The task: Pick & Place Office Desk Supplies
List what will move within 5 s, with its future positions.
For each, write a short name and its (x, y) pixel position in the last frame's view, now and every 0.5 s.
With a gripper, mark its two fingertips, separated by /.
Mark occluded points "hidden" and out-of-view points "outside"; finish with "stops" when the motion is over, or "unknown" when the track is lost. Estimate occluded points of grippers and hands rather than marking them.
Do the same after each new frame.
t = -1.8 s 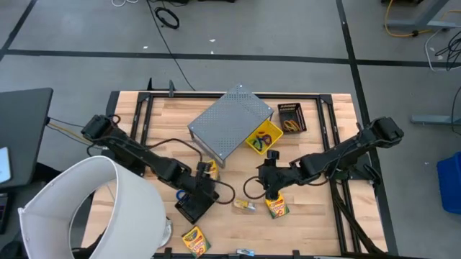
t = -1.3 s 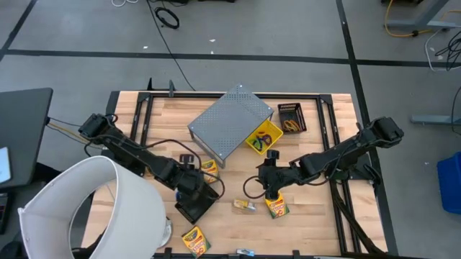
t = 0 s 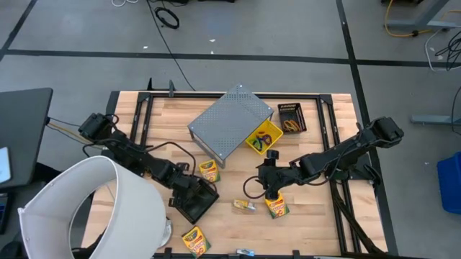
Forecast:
blue-handled scissors: hidden hidden hidden hidden (226, 186) (228, 184) (228, 181) (232, 180) (235, 179) stops
robot's left gripper: (187, 184)/(187, 190) (190, 181)/(190, 182) (203, 179)/(203, 179) (213, 173)/(213, 174) (232, 183)/(232, 183) (233, 183)/(233, 184) (232, 179)/(232, 179) (232, 178)/(232, 178) (238, 178)/(237, 178) stops
robot's right gripper: (255, 180)/(256, 168) (255, 180)/(256, 168) (253, 180)/(254, 168) (251, 181)/(251, 169) (250, 182)/(250, 170) (242, 188)/(240, 175) (239, 185)/(237, 172) stops

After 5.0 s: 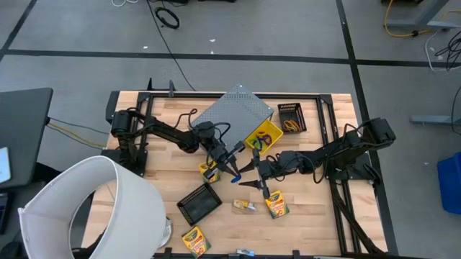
blue-handled scissors: (237, 178) (237, 178) (236, 180) (237, 178) (239, 175) (241, 171) (254, 150) (264, 137) stops
robot's left gripper: (240, 178)/(240, 178) (240, 178)/(240, 178) (241, 170)/(233, 175) (236, 159)/(222, 165) (236, 153)/(226, 162) (226, 147)/(221, 160) (215, 146)/(212, 159) (215, 147)/(212, 160) (215, 147)/(212, 160) (215, 148)/(212, 161) (214, 153)/(210, 165)
robot's right gripper: (239, 184)/(237, 173) (238, 179)/(238, 179) (238, 180)/(238, 179) (239, 181)/(238, 181) (241, 174)/(241, 173) (243, 172)/(243, 171) (258, 150)/(258, 149) (267, 138)/(267, 137) (266, 140)/(268, 136) (264, 154)/(266, 147) (278, 185)/(277, 178)

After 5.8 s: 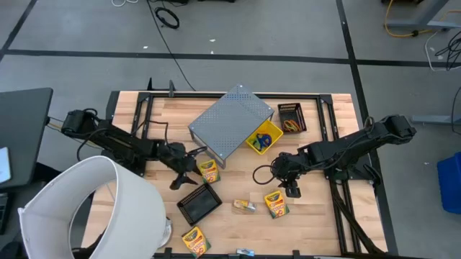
large black basket: (200, 204) (200, 205) (200, 206) (200, 205) (200, 206) (203, 209) (211, 211) stops
robot's left gripper: (202, 176)/(198, 185) (195, 188)/(195, 188) (195, 193)/(195, 193) (183, 199)/(183, 199) (179, 206)/(179, 207) (182, 213)/(182, 213) (195, 213)/(195, 213) (209, 196)/(209, 196) (208, 193)/(208, 193) (213, 191)/(212, 192) (214, 192)/(211, 196)
robot's right gripper: (279, 187)/(278, 179) (278, 186)/(277, 178) (279, 186)/(277, 178) (280, 186)/(279, 178) (280, 186)/(279, 178) (281, 185)/(279, 177) (280, 184)/(279, 176) (280, 182)/(278, 174) (279, 186)/(276, 178) (277, 197)/(274, 187) (277, 199)/(273, 190)

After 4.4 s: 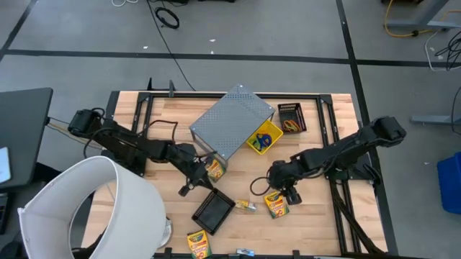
yellow crayon box: (277, 204) (277, 204) (276, 205) (272, 206) (257, 199) (241, 198) (224, 197) (217, 196) (217, 196) (215, 195) (213, 195)
robot's left gripper: (214, 190)/(214, 190) (212, 194)/(210, 197) (219, 184)/(217, 188) (222, 165)/(222, 169) (221, 159)/(220, 163) (219, 152)/(219, 157) (210, 147)/(210, 152) (203, 141)/(203, 146) stops
robot's right gripper: (279, 195)/(276, 186) (276, 198)/(272, 189) (276, 201)/(272, 193) (272, 197)/(272, 197) (262, 191)/(262, 191) (245, 192)/(245, 192) (225, 190)/(225, 190) (219, 186)/(219, 186) (219, 188)/(219, 188) (219, 193)/(218, 191) (219, 205)/(219, 204)

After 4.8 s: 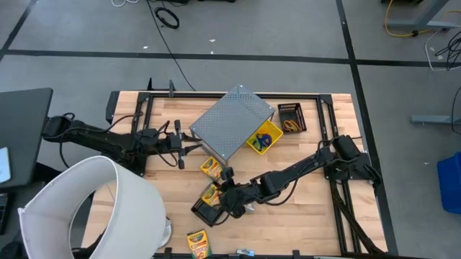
large black basket: (213, 204) (213, 204) (213, 204) (213, 203) (210, 197) stops
yellow crayon box: (212, 194) (213, 196) (212, 195) (212, 194) (208, 191) (205, 189) stops
robot's left gripper: (202, 140)/(203, 144) (202, 140)/(203, 144) (202, 140)/(203, 144) (202, 140)/(203, 144) (202, 140)/(203, 144) (202, 140)/(203, 144) (202, 140)/(203, 144) (203, 141)/(203, 145) (201, 164)/(199, 168) (190, 198)/(185, 204) (192, 215)/(183, 226)
robot's right gripper: (218, 195)/(216, 190) (221, 203)/(221, 203) (222, 207)/(222, 207) (220, 207)/(220, 207) (215, 198)/(215, 198) (212, 195)/(212, 195) (210, 196)/(210, 196) (212, 198)/(212, 198) (222, 217)/(218, 211) (235, 218)/(231, 209) (253, 218)/(249, 209)

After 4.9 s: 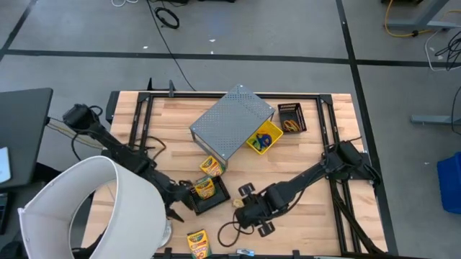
yellow crayon box: (200, 245) (200, 245) (200, 245) (200, 245) (200, 245) (199, 245) (197, 247) (198, 242) (200, 240) (208, 225) (215, 211)
robot's left gripper: (193, 211)/(184, 222) (190, 226)/(183, 237) (191, 232)/(186, 244) (193, 230)/(190, 242) (196, 227)/(193, 239) (197, 233)/(195, 244) (198, 236)/(198, 236) (198, 231)/(198, 232) (199, 230)/(199, 230) (206, 217)/(206, 217) (212, 204)/(212, 204)
robot's right gripper: (250, 217)/(246, 208) (261, 217)/(258, 208) (266, 217)/(262, 208) (265, 217)/(262, 208) (265, 217)/(261, 208) (265, 216)/(261, 208) (264, 216)/(260, 207) (264, 215)/(260, 207) (263, 216)/(259, 207) (261, 217)/(258, 208) (262, 220)/(260, 211)

